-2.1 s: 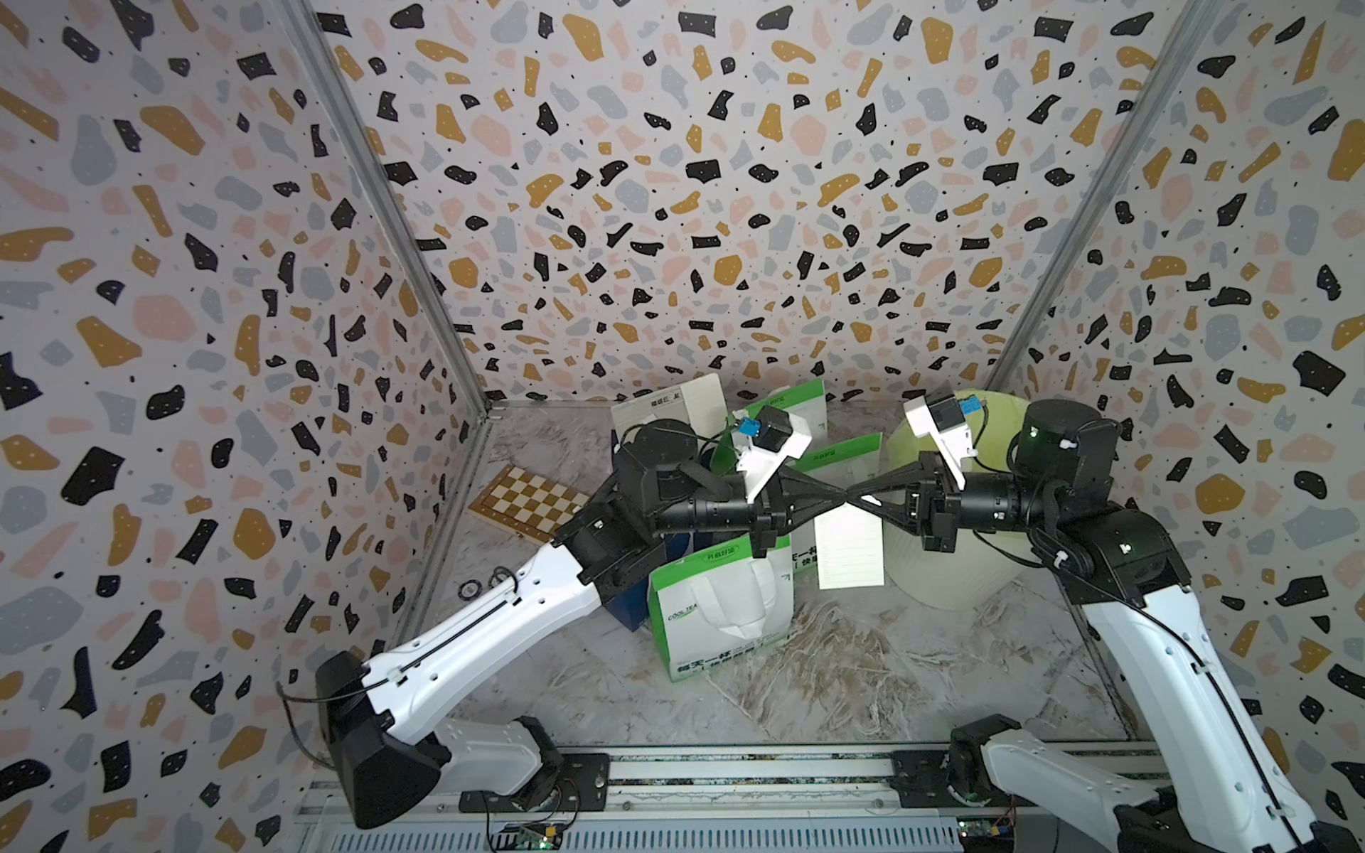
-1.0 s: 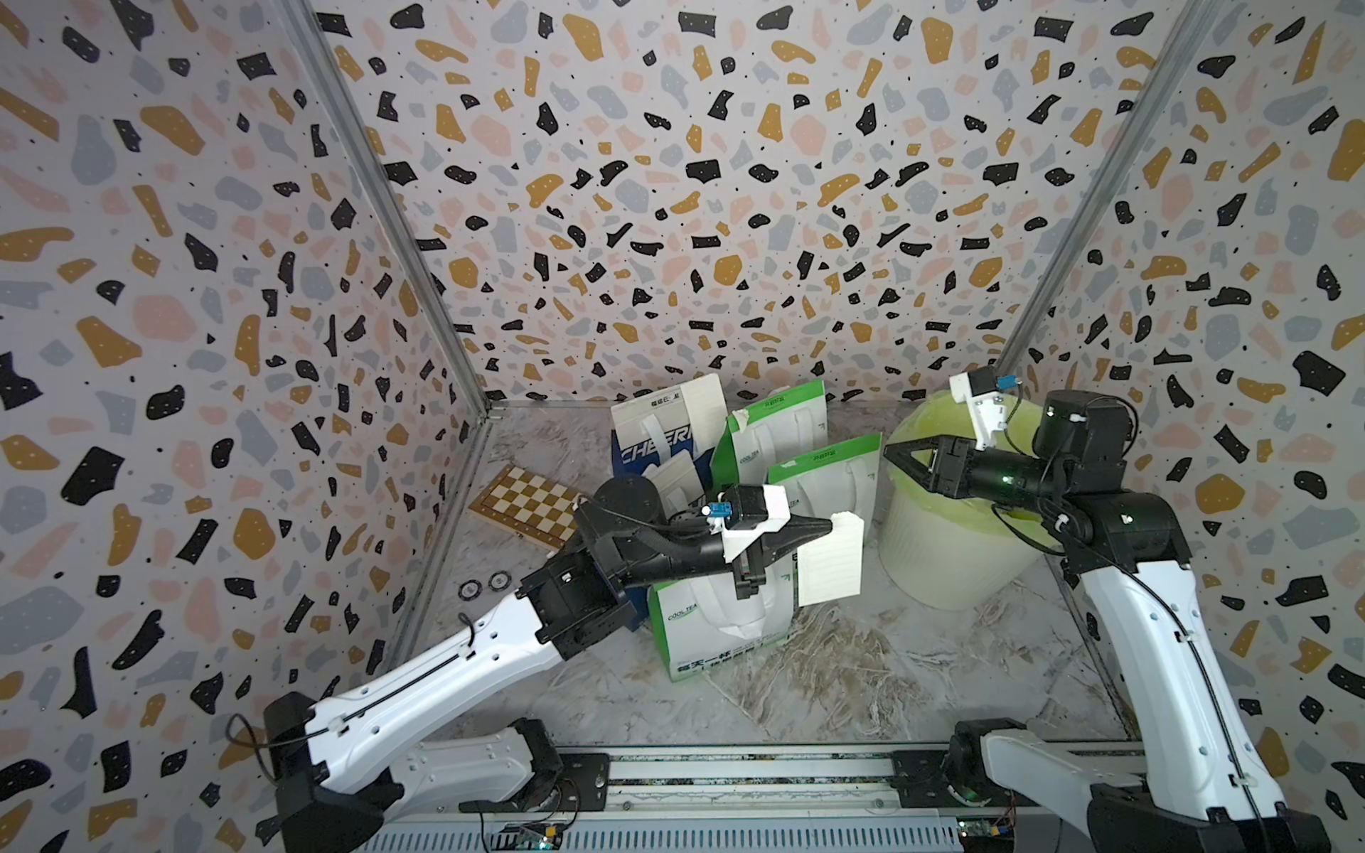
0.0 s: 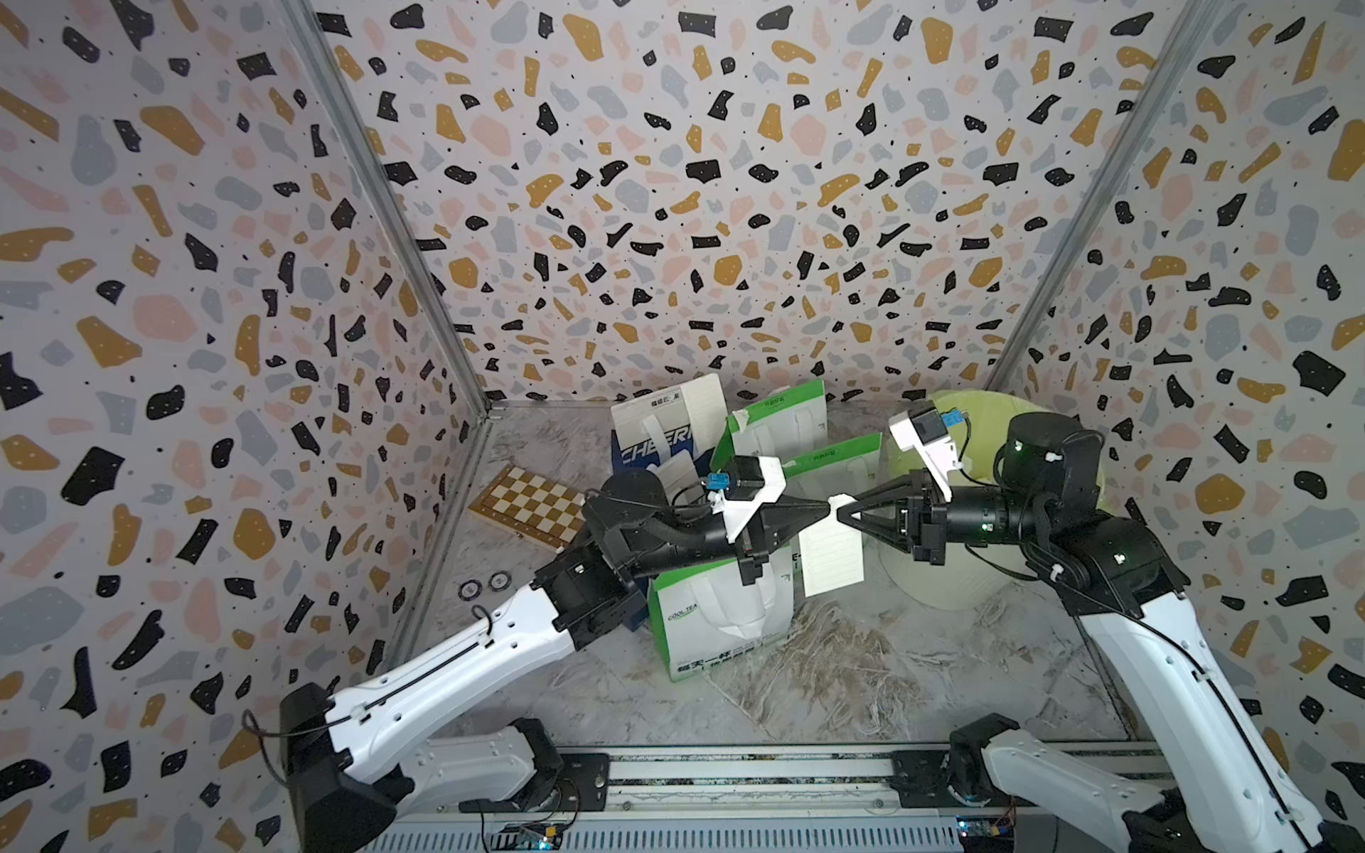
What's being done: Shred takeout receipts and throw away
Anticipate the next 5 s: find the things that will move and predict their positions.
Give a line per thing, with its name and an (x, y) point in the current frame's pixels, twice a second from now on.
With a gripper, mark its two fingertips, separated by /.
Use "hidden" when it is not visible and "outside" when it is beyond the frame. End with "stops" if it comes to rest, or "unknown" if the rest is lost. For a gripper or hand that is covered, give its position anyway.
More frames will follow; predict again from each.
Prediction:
white lined paper receipt: (830, 548) (819, 539) (824, 532) (825, 527) (827, 522) (830, 512) (813, 523) (856, 492) (902, 456) (902, 452) (896, 439)
torn white receipt strip: hidden hidden hidden hidden hidden (868, 485) (1005, 438) (979, 458) (980, 491) (981, 493) hidden
robot's left gripper: (826, 507)/(827, 509) (808, 482)/(826, 525) (790, 478)/(802, 501) (805, 495)/(809, 505) (812, 503)/(813, 504) (810, 527)/(810, 528) (822, 496)/(822, 497) (858, 465)/(859, 466) (910, 430)/(911, 431) (899, 425)/(899, 425) (893, 411)/(893, 412)
robot's right gripper: (835, 513)/(836, 509) (829, 508)/(830, 507) (833, 505)/(833, 504) (835, 499)/(835, 499) (833, 490)/(834, 490) (860, 461)/(860, 461) (1023, 419)/(1026, 421) (977, 429)/(1014, 448) (951, 437)/(979, 453) (913, 444)/(926, 438) (898, 460)/(900, 456)

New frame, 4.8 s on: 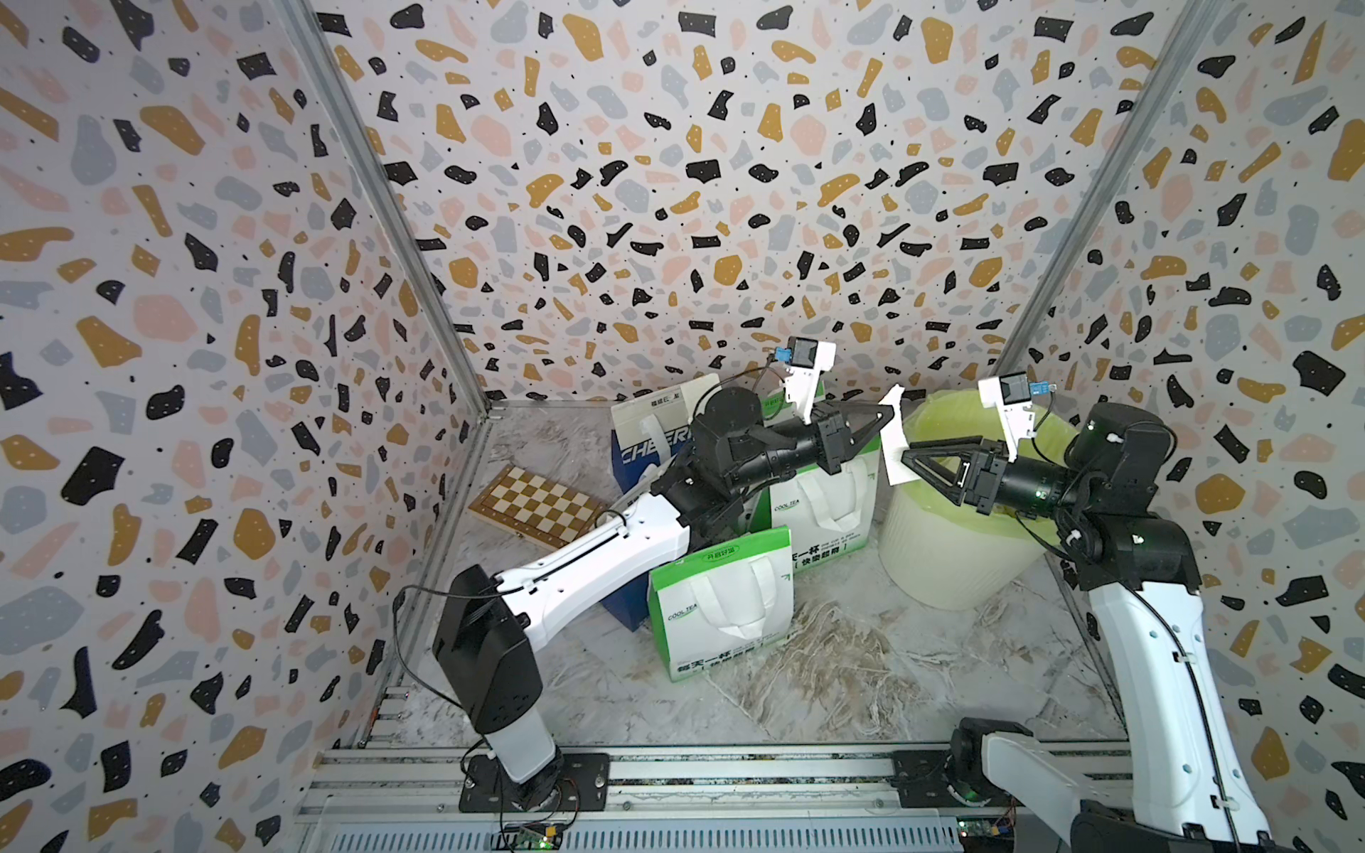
white lined paper receipt: (896, 439) (896, 439) (960, 443) (967, 456) (961, 472) stops
robot's left gripper: (892, 412)/(893, 412) (891, 413)/(894, 414) (779, 378)/(833, 421) (709, 393)/(756, 426) (716, 408)/(760, 440) (660, 393)/(707, 419) (629, 392)/(667, 421) (637, 390)/(667, 417) (665, 408)/(668, 410) stops
robot's right gripper: (901, 456)/(907, 450) (899, 457)/(899, 457) (978, 443)/(978, 444) (959, 456)/(986, 478) (936, 468)/(968, 487) (959, 424)/(1006, 448) (865, 370)/(898, 374) (754, 373)/(793, 365) (713, 391)/(755, 377) (690, 409)/(731, 385) (694, 405)/(730, 385)

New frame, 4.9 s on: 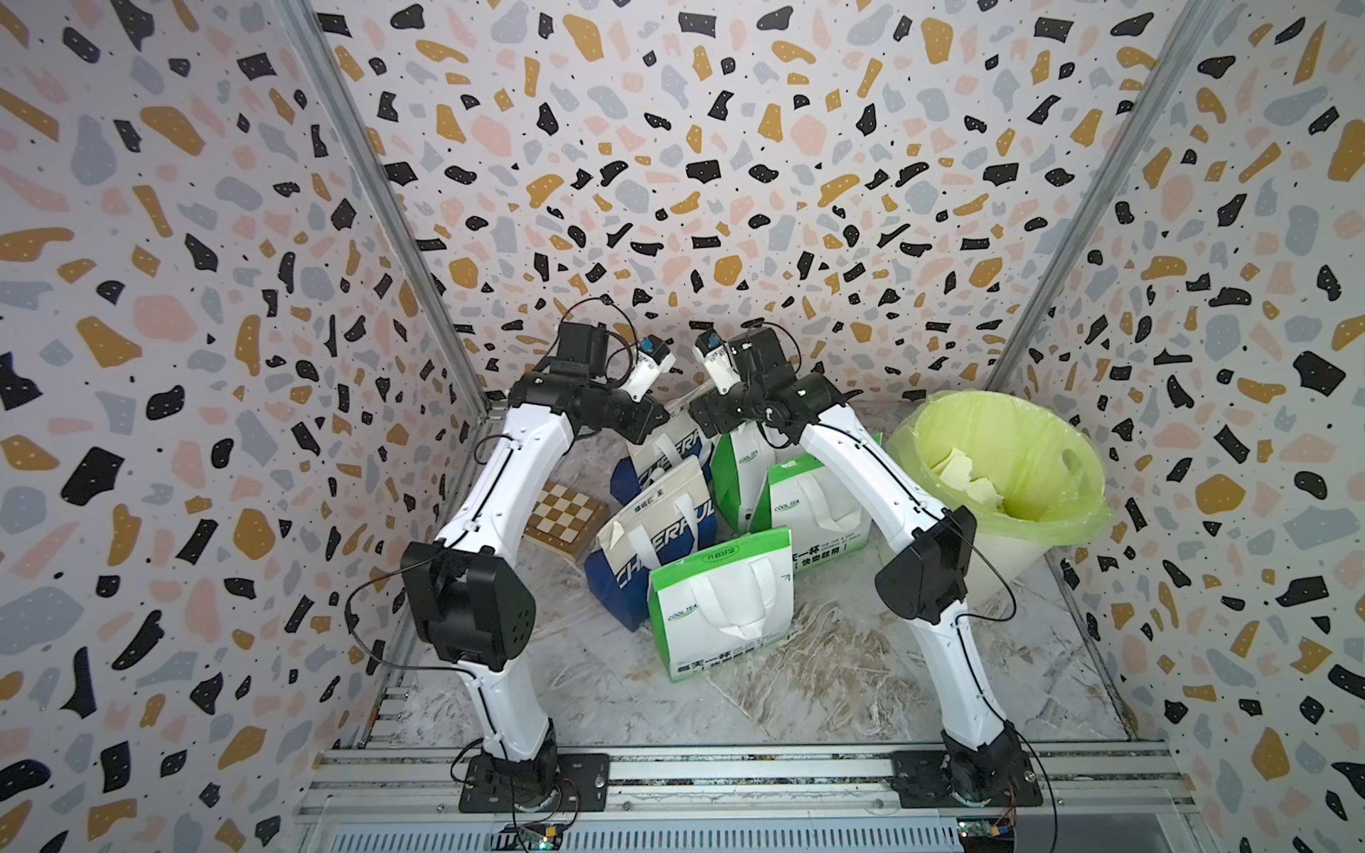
white paper receipt: (700, 416) (714, 418) (751, 400) (787, 382) (831, 403) (854, 425) (854, 429) (855, 430) (857, 433) stops
robot's left gripper: (669, 418)/(670, 419) (667, 418)/(668, 418) (661, 424)/(662, 425) (638, 394)/(678, 419) (754, 402)/(780, 456) (801, 418)/(833, 460) (830, 434)/(851, 464) (854, 448)/(859, 453) (852, 437)/(865, 457) (848, 433)/(868, 466) (839, 444)/(859, 485)
robot's right gripper: (693, 405)/(731, 385) (700, 397)/(704, 395) (736, 376)/(736, 376) (776, 338)/(776, 338) (819, 380)/(819, 380) (838, 399)/(838, 399) (832, 404)/(832, 404) (829, 406)/(829, 405) (832, 410)/(832, 410) stops

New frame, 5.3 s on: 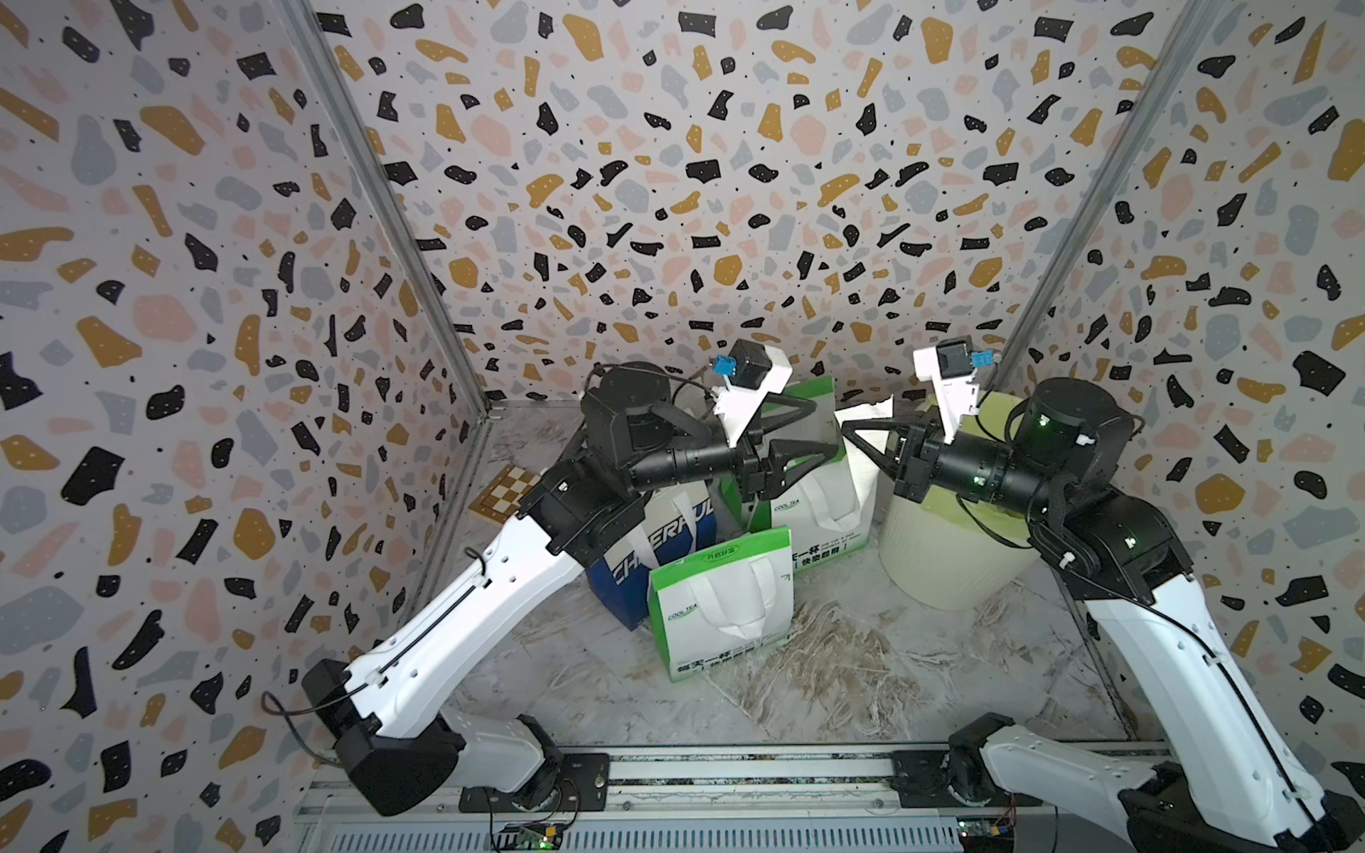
white paper receipt: (864, 450) (864, 458) (863, 462) (862, 465) (848, 481) (832, 500) (808, 534) stops
robot's left gripper: (815, 409)/(836, 449) (835, 429)/(846, 448) (838, 436)/(842, 444) (838, 427)/(840, 432) (840, 437)/(841, 438) (817, 472)/(817, 473) (795, 511)/(796, 512) (793, 518)/(793, 519) (795, 514)/(795, 515) (792, 479)/(803, 525) (806, 499)/(810, 523)
robot's right gripper: (842, 426)/(842, 426) (838, 440)/(838, 440) (838, 441)/(838, 441) (835, 447)/(835, 447) (831, 453)/(840, 438) (843, 475)/(871, 432) (838, 529)/(841, 481) (829, 518)/(828, 510) stops

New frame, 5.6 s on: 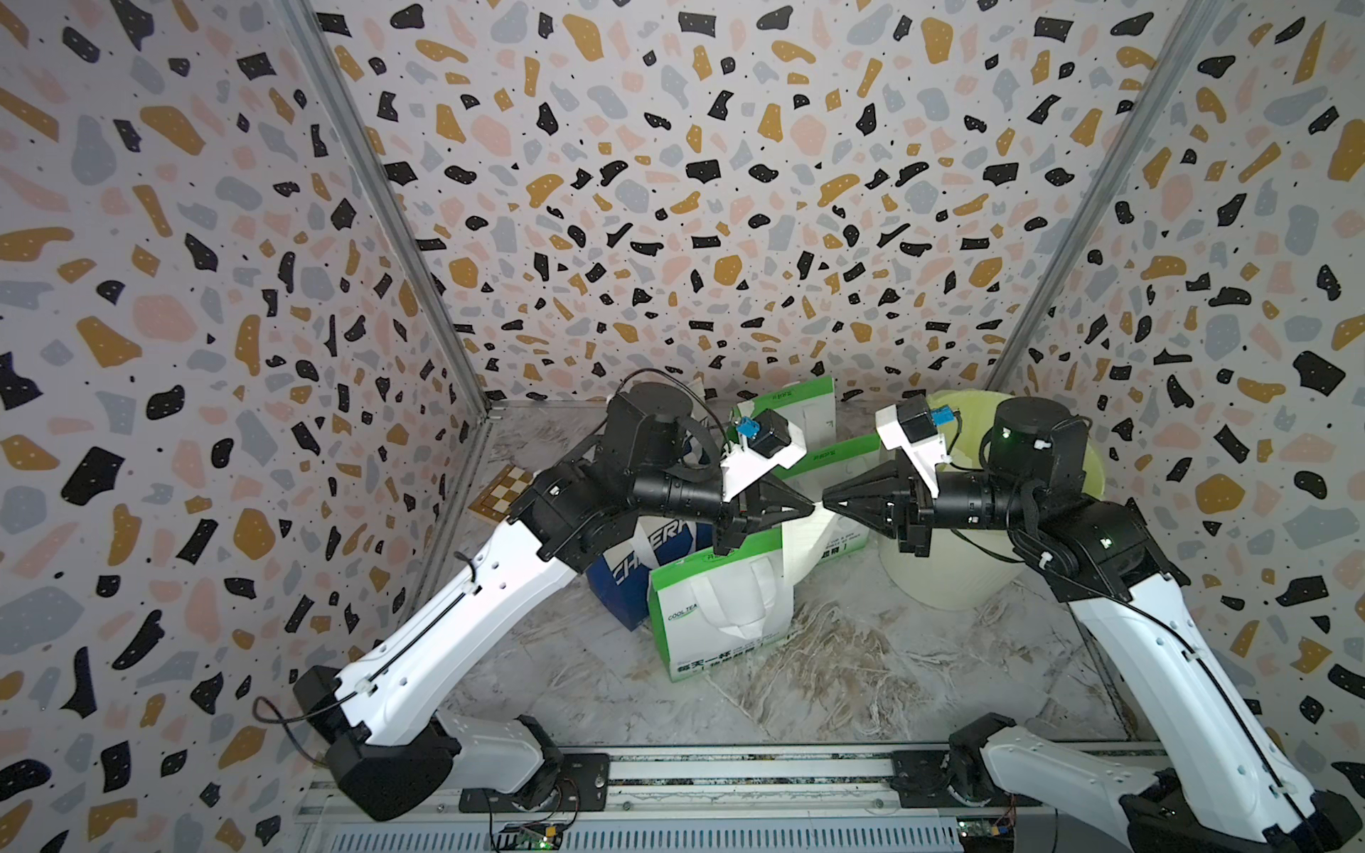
white paper receipt: (804, 537) (804, 537) (802, 531) (793, 504) (785, 490) (798, 499) (810, 505) (817, 503) (827, 498) (829, 485) (823, 472)
torn white receipt strip: hidden hidden hidden (837, 470) (944, 450) (974, 471) (979, 479) (970, 486) (970, 486) hidden hidden
robot's left gripper: (811, 511)/(812, 512) (810, 509)/(811, 511) (798, 500)/(798, 502) (779, 488)/(779, 490) (767, 460)/(768, 461) (785, 470)/(786, 471) (798, 473)/(799, 474) (804, 470)/(805, 471) (807, 458)/(807, 459) (797, 442)/(798, 443) (787, 436)/(792, 445)
robot's right gripper: (822, 501)/(822, 496) (811, 503)/(811, 503) (800, 486)/(800, 486) (860, 443)/(861, 443) (984, 400)/(984, 400) (1009, 440)/(1009, 440) (1017, 435)/(1042, 443) (978, 420)/(1017, 430) (912, 419)/(933, 405) (841, 484)/(839, 453) (833, 478)/(833, 477)

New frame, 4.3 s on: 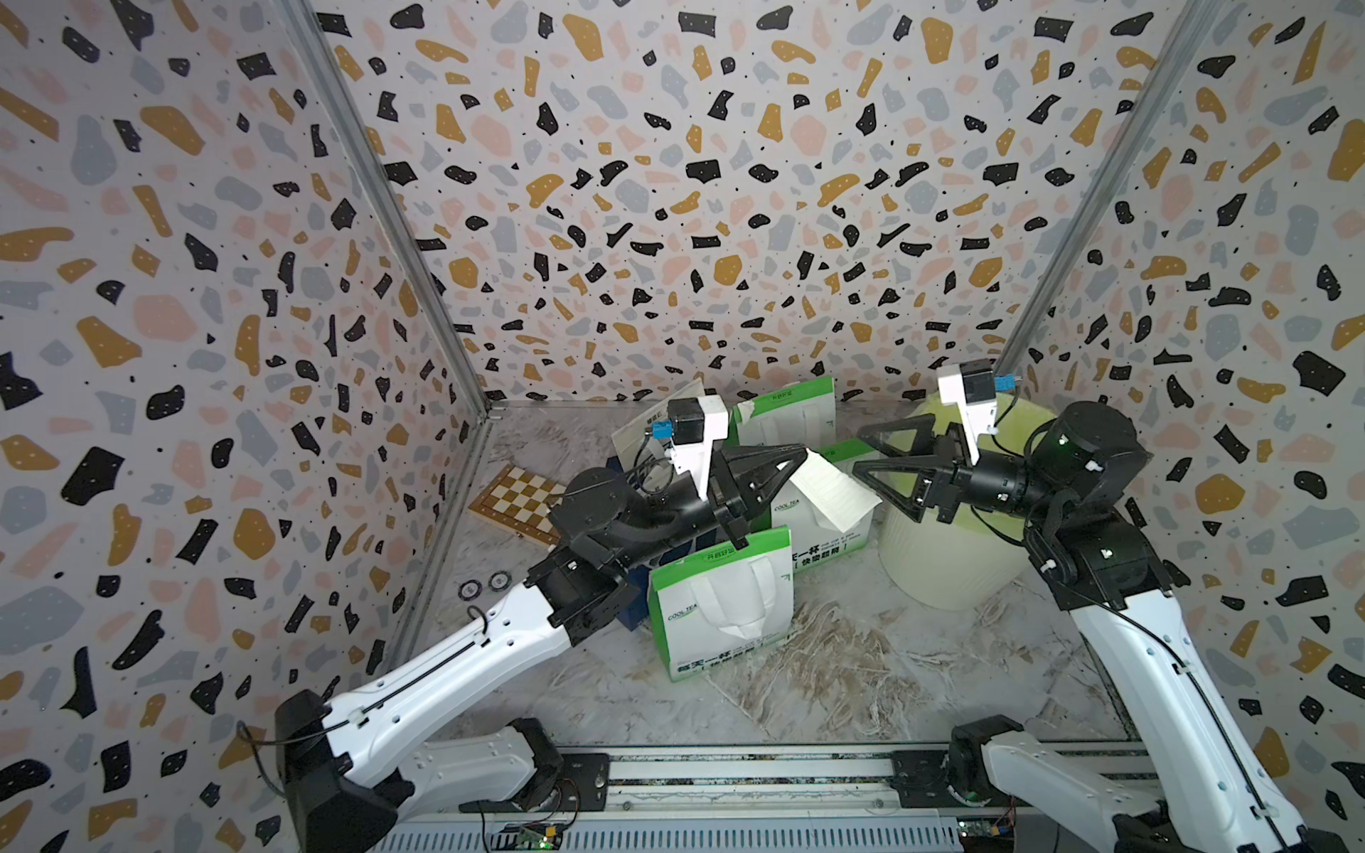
white paper receipt: (834, 490) (823, 478) (823, 466) (815, 509) (809, 530) (808, 529) (807, 526) (806, 529) stops
robot's left gripper: (803, 449)/(803, 450) (789, 437)/(789, 439) (774, 422)/(812, 502) (796, 469)/(802, 534) (798, 504)/(800, 538) (802, 508)/(804, 528) (796, 484)/(804, 522) (799, 484)/(805, 529) (800, 511)/(801, 534) stops
robot's right gripper: (854, 467)/(858, 435) (834, 480)/(834, 473) (838, 471)/(838, 470) (815, 513)/(815, 513) (803, 525)/(803, 524) stops

